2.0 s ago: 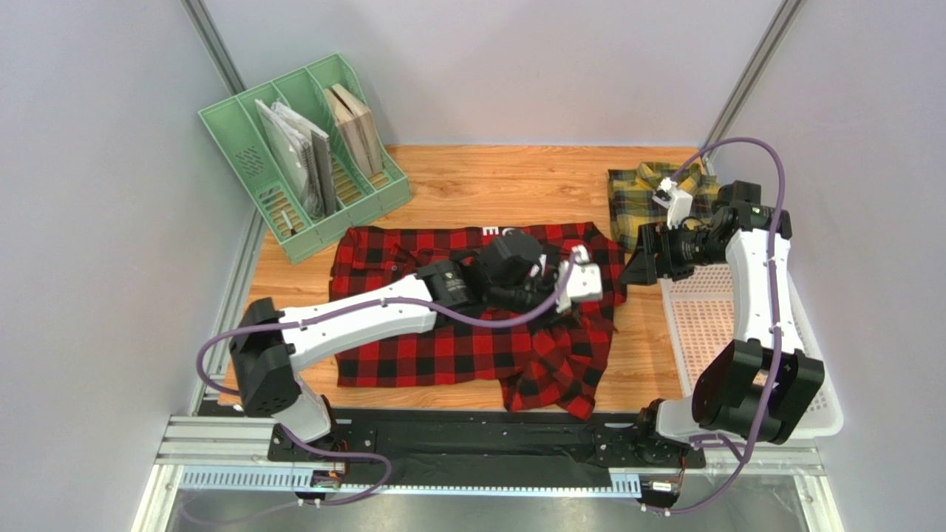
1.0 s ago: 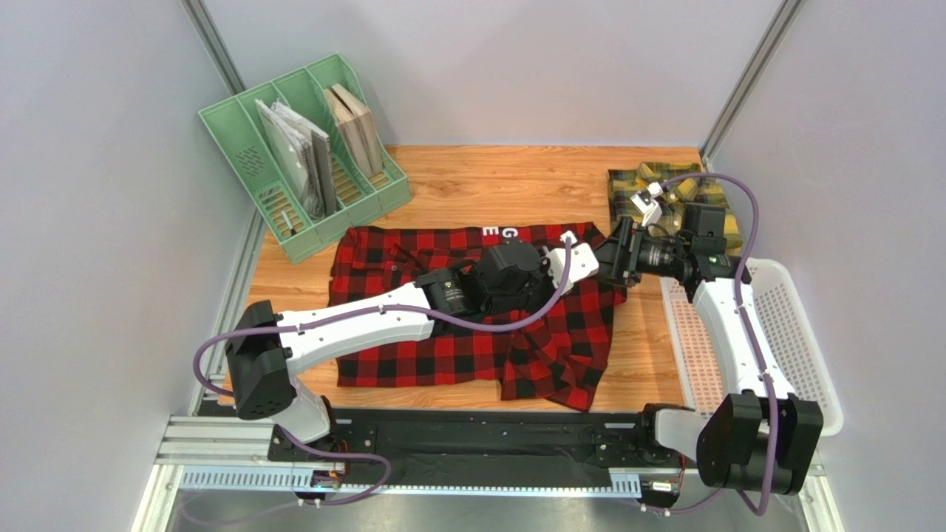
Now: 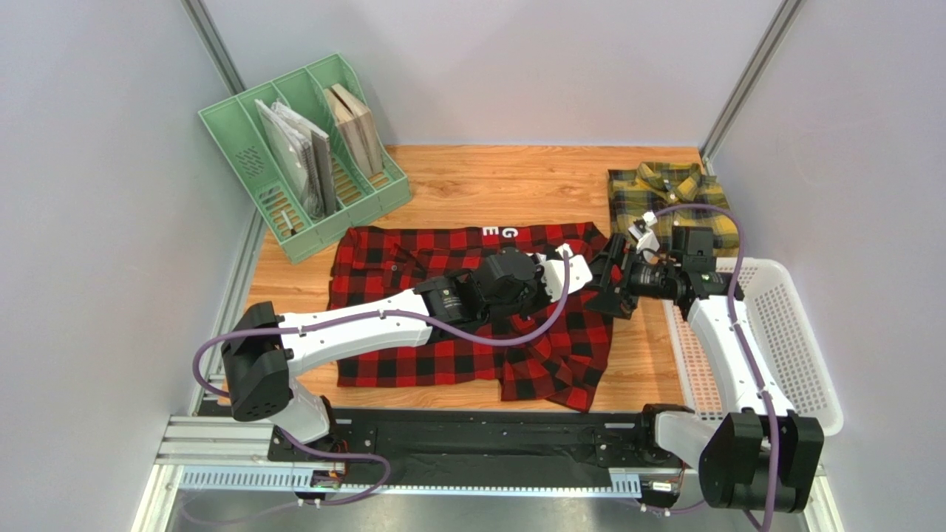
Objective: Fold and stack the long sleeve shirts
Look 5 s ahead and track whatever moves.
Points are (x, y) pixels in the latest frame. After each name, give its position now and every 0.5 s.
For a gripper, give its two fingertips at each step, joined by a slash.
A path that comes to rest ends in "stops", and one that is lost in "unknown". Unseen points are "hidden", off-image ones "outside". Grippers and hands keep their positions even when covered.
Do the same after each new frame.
robot's left gripper: (552, 285)/(552, 285) (555, 287)/(555, 287) (483, 237)/(496, 287) (513, 267)/(518, 310) (534, 321)/(534, 321) (520, 289)/(520, 289) (519, 275)/(519, 275) (515, 270)/(515, 270) (433, 222)/(460, 217) (464, 263)/(469, 315) (495, 289)/(494, 325)
robot's right gripper: (563, 283)/(580, 304) (562, 270)/(562, 270) (564, 240)/(564, 240) (539, 307)/(539, 307) (537, 307)/(535, 299) (563, 288)/(584, 258) (509, 306)/(533, 266) (515, 284)/(517, 281) (516, 297)/(516, 297) (512, 316)/(512, 316) (511, 321)/(511, 321)

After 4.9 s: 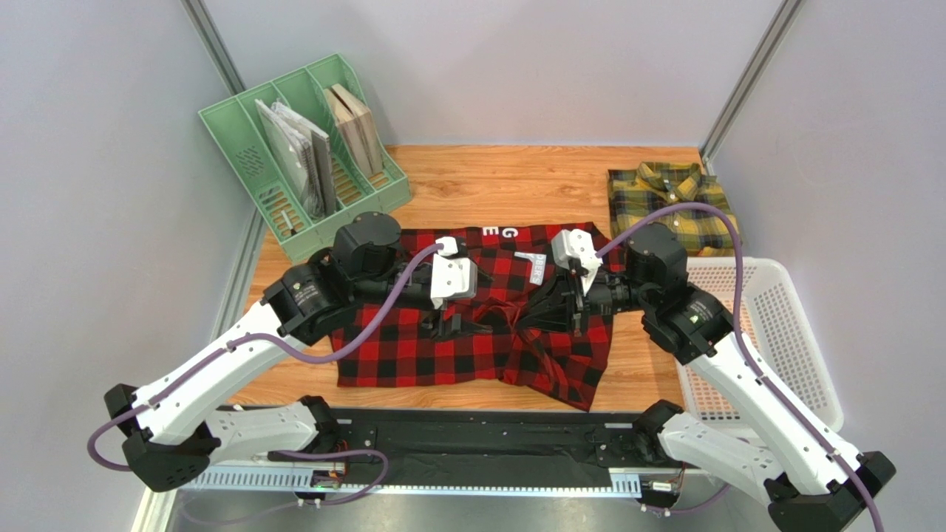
red and black plaid shirt: (477, 309) (477, 309) (477, 309) (476, 308) (476, 307) (476, 307) (475, 304) (475, 303) (477, 301) (483, 285) (490, 271)
robot's left gripper: (495, 284)/(493, 330) (506, 301)/(505, 314) (512, 305)/(512, 305) (505, 280)/(505, 280) (470, 254)/(489, 283) (363, 339)/(369, 368) (346, 367)/(345, 388) (348, 368)/(346, 385) (349, 374)/(349, 374) (350, 341)/(350, 341) (355, 301)/(355, 301)
robot's right gripper: (511, 321)/(511, 321) (509, 317)/(509, 317) (508, 316)/(513, 280) (523, 292)/(538, 257) (526, 275)/(526, 275) (548, 284)/(548, 284) (551, 256)/(551, 256) (553, 253)/(553, 253) (558, 256)/(558, 256) (562, 178)/(562, 178) (528, 145)/(528, 145)

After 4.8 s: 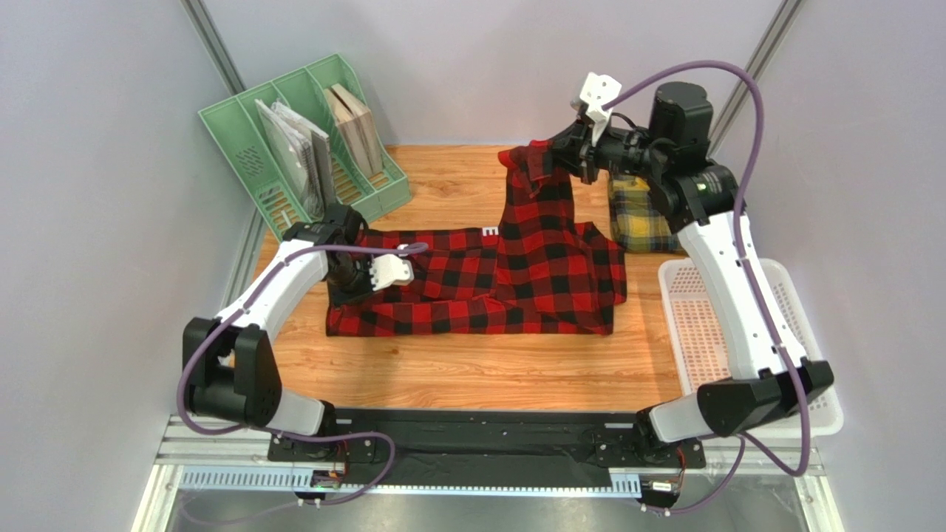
red and black plaid shirt: (491, 272) (489, 270) (486, 273) (483, 275) stops
robot's left gripper: (353, 305)/(353, 305) (353, 298)/(353, 298) (352, 295)/(352, 297) (350, 227)/(368, 245) (356, 254)/(376, 267) (363, 270)/(383, 280) (399, 256)/(417, 268) (407, 240)/(426, 253) (420, 235)/(420, 235) (414, 227)/(414, 227) (436, 155)/(436, 155)
robot's right gripper: (536, 149)/(536, 149) (522, 139)/(522, 139) (514, 151)/(514, 151) (504, 181)/(504, 181) (470, 220)/(470, 220) (442, 243)/(442, 243) (437, 242)/(437, 242) (438, 242)/(438, 242) (440, 243)/(442, 243) (503, 246)/(523, 239) (558, 245)/(577, 243)

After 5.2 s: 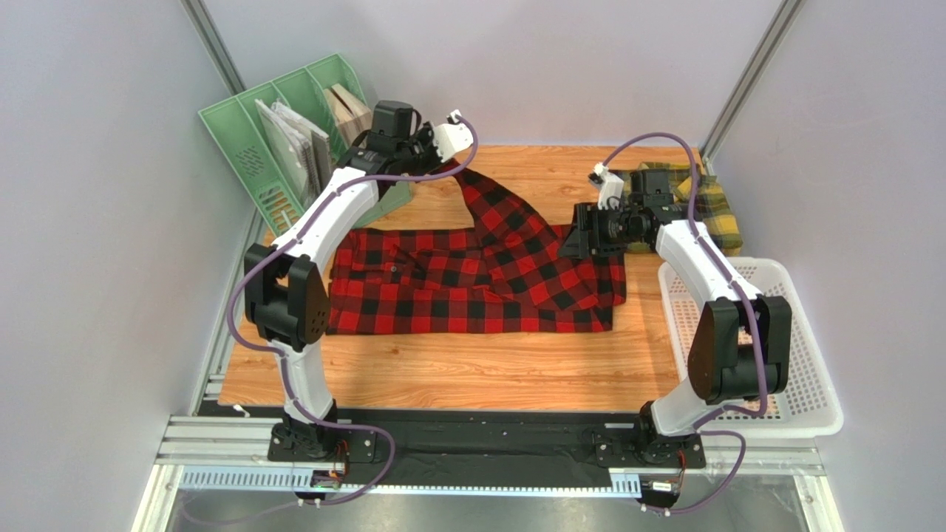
robot's left gripper: (438, 158)/(438, 158) (413, 226)/(413, 226) (389, 272)/(389, 272) (359, 270)/(359, 280) (369, 294)/(373, 302) (373, 304)/(381, 305) (369, 298)/(381, 297) (378, 293)/(378, 293) (364, 284)/(364, 284) (350, 272)/(357, 273) (352, 230)/(377, 260)
robot's right gripper: (557, 254)/(577, 252) (570, 265)/(588, 263) (579, 273)/(594, 271) (570, 264)/(582, 261) (559, 269)/(570, 267) (574, 273)/(590, 270) (578, 285)/(596, 283) (578, 287)/(596, 284) (580, 288)/(598, 286) (582, 292)/(594, 290) (586, 288)/(600, 283)

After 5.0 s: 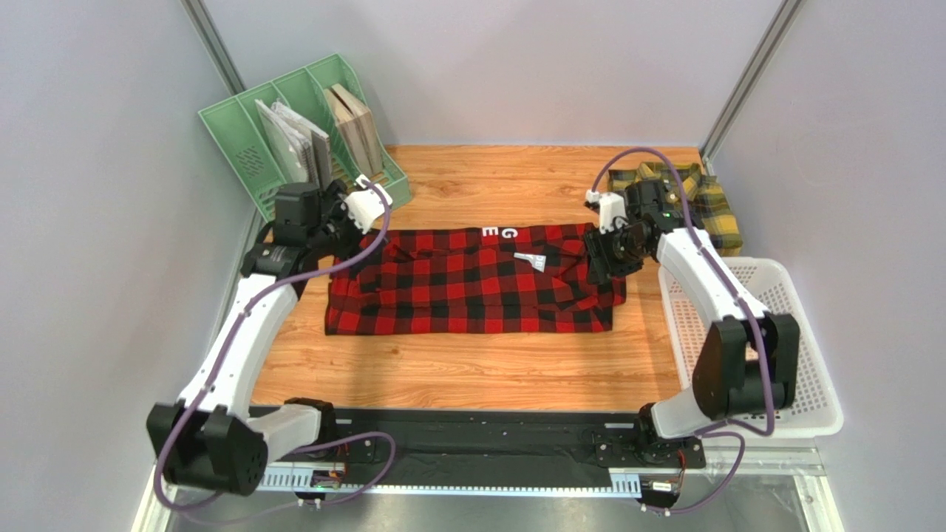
red and black plaid shirt: (475, 281) (475, 281) (466, 285) (453, 297) (464, 283) (476, 287) (516, 299) (515, 295) (506, 265) stops
robot's left gripper: (351, 215)/(378, 248) (382, 254)/(391, 280) (364, 284)/(366, 302) (357, 311)/(361, 336) (384, 320)/(385, 330) (414, 348)/(414, 348) (500, 373)/(501, 378) (453, 317)/(459, 328) (433, 288)/(440, 297) (427, 282)/(432, 321) (446, 352)/(434, 388)
robot's right gripper: (588, 282)/(603, 276) (589, 288)/(601, 283) (576, 301)/(586, 295) (568, 255)/(573, 249) (556, 184)/(565, 176) (569, 191)/(582, 185) (564, 238)/(573, 235) (535, 270)/(543, 268) (514, 235)/(525, 234) (540, 234)/(565, 202) (571, 382)/(563, 338)

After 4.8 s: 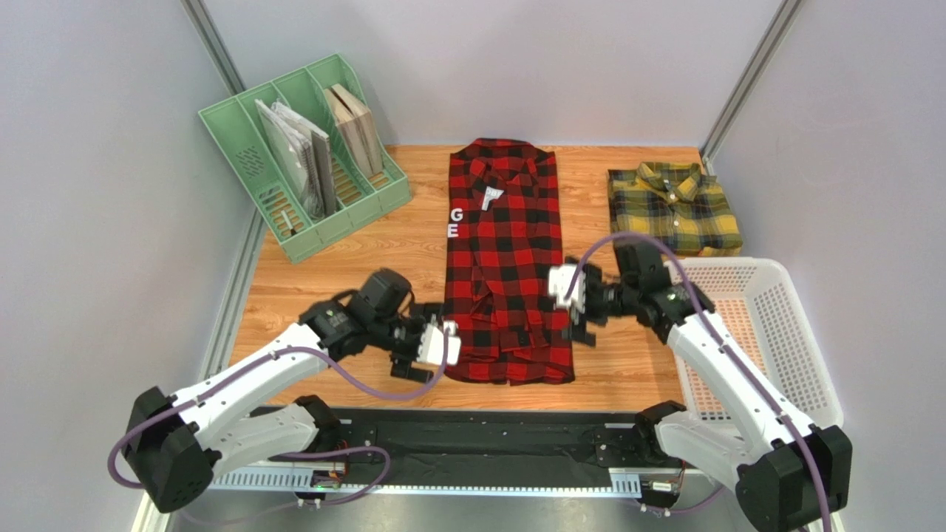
red and black plaid shirt: (506, 265) (506, 265) (505, 265) (500, 281) (498, 275) (496, 254) stops
robot's left gripper: (442, 328)/(433, 370) (462, 355)/(450, 387) (467, 353)/(466, 355) (458, 388)/(458, 388) (456, 376)/(456, 376) (456, 254)/(456, 254) (455, 244)/(456, 250) (424, 220)/(435, 231) (457, 305)/(464, 307) (469, 312)/(479, 316) (477, 323)/(486, 311)
robot's right gripper: (556, 333)/(558, 286) (570, 392)/(557, 356) (554, 352)/(551, 342) (552, 370)/(552, 370) (557, 366)/(557, 366) (543, 248)/(543, 248) (537, 258)/(540, 239) (544, 232)/(554, 223) (526, 307)/(533, 307) (504, 297)/(521, 301) (495, 306)/(508, 320)

